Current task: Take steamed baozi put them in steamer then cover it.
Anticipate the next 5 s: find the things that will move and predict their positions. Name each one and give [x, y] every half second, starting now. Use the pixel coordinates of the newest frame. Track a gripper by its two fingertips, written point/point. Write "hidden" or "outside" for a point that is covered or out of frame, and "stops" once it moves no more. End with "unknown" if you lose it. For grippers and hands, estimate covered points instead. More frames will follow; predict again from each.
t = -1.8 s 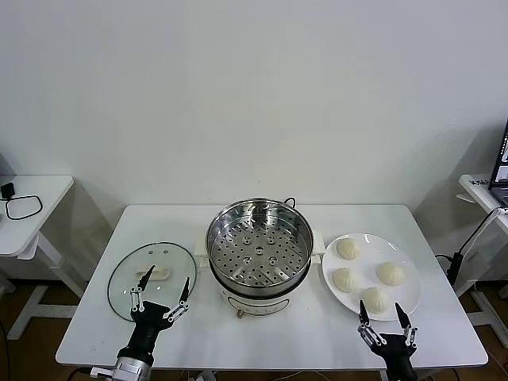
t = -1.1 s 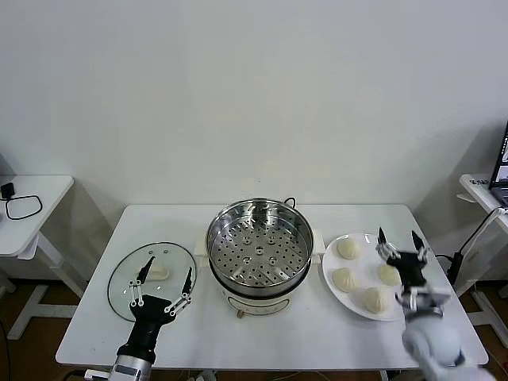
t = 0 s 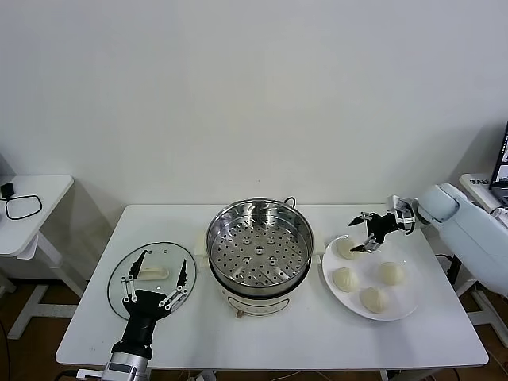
white baozi: [348, 248] [348, 248] [348, 248] [345, 241] [329, 207] [305, 210] [278, 221] [262, 229] stops
robot's right gripper: [357, 231]/[360, 256] [359, 234]/[364, 259] [354, 238]/[359, 259] [354, 233]/[360, 252] [325, 190]/[341, 208] [282, 201]/[304, 210] [263, 220]/[285, 225] [253, 221]/[281, 226] [292, 194]/[317, 212] [344, 224]/[361, 248] [347, 254]/[359, 279]

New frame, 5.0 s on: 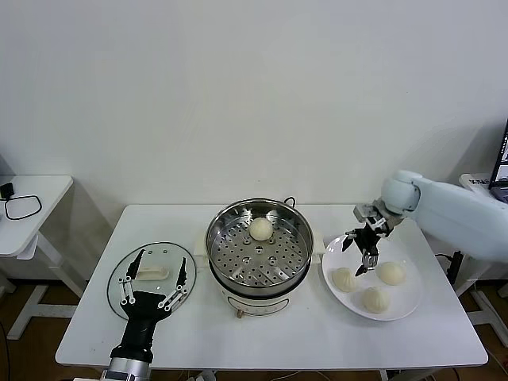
white baozi: [345, 279] [345, 279] [347, 264] [333, 254] [295, 251] [257, 247] [234, 246] [233, 249] stops
robot's left gripper: [140, 252]/[183, 260] [139, 252]/[182, 260] [136, 250]/[180, 257] [140, 246]/[183, 254] [140, 243]/[184, 251] [139, 243]/[183, 250] [135, 242]/[179, 249] [138, 244]/[181, 251] [139, 245]/[183, 252] [136, 248]/[180, 255] [133, 247]/[177, 254]
robot's right gripper: [347, 254]/[359, 279] [345, 267]/[356, 292] [347, 264]/[356, 284] [336, 216]/[347, 235] [273, 211]/[284, 230] [239, 231]/[249, 250] [232, 234]/[243, 258] [267, 213]/[280, 238] [351, 236]/[367, 262] [371, 276]/[388, 302] [371, 286]/[387, 312]

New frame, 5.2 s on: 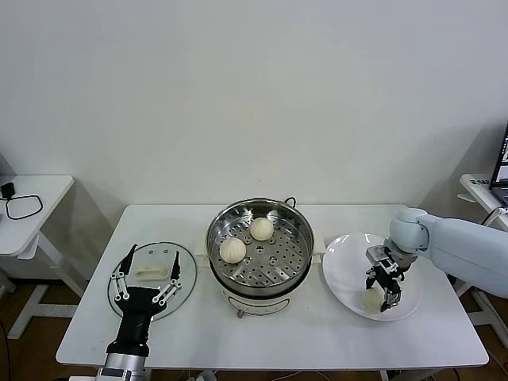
white baozi: [375, 299] [363, 260] [306, 223] [276, 246] [269, 266] [268, 273] stops
robot's right gripper: [372, 289]/[386, 311] [360, 252]/[374, 270] [295, 208]/[316, 222] [266, 248]/[291, 252] [262, 272]/[286, 270] [257, 275]/[289, 272] [276, 225]/[307, 237] [357, 206]/[374, 233] [391, 237]/[402, 263] [395, 257]/[404, 283] [392, 264]/[398, 284]

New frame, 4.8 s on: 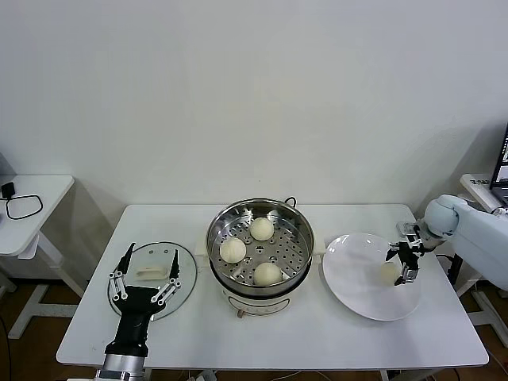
white baozi: [391, 273] [389, 260] [351, 217] [310, 224] [293, 239] [288, 246] stops
robot's left gripper: [131, 246]/[176, 252] [131, 244]/[176, 251] [134, 242]/[179, 249] [132, 241]/[178, 248] [130, 240]/[176, 247] [127, 239]/[173, 246] [127, 239]/[173, 245] [127, 234]/[172, 243] [138, 237]/[173, 251] [140, 256]/[160, 274] [142, 266]/[153, 284]
robot's right gripper: [392, 261]/[400, 286] [391, 256]/[397, 275] [350, 205]/[359, 223] [308, 216]/[319, 235] [294, 232]/[304, 249] [288, 236]/[299, 256] [282, 228]/[296, 253] [265, 155]/[264, 187] [338, 131]/[309, 149] [384, 184]/[351, 189] [393, 216]/[360, 216]

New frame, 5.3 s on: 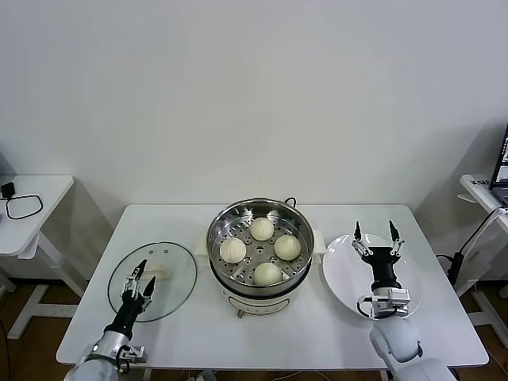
glass lid with white handle: [152, 282] [152, 282] [152, 282] [141, 269] [151, 241] [205, 226] [260, 239] [265, 239] [261, 241] stops
robot's left gripper: [146, 262]/[155, 279] [150, 252]/[157, 269] [154, 251]/[159, 263] [149, 251]/[151, 254] [137, 213]/[140, 215] [211, 196]/[213, 199] [265, 209]/[266, 212] [275, 207]/[275, 211] [271, 209]/[270, 213] stops

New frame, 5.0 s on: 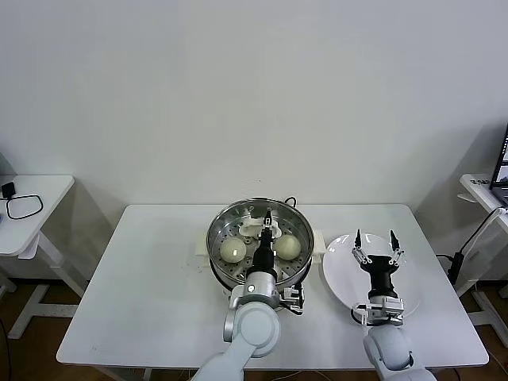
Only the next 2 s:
robot's left gripper: [269, 213]/[269, 216] [266, 209]/[265, 226] [233, 203]/[243, 228] [147, 191]/[178, 207] [121, 215]/[154, 223]
robot's right gripper: [395, 233]/[362, 231] [391, 234]/[358, 232] [387, 236]/[354, 235] [381, 246]/[349, 245] [376, 260]/[345, 259]

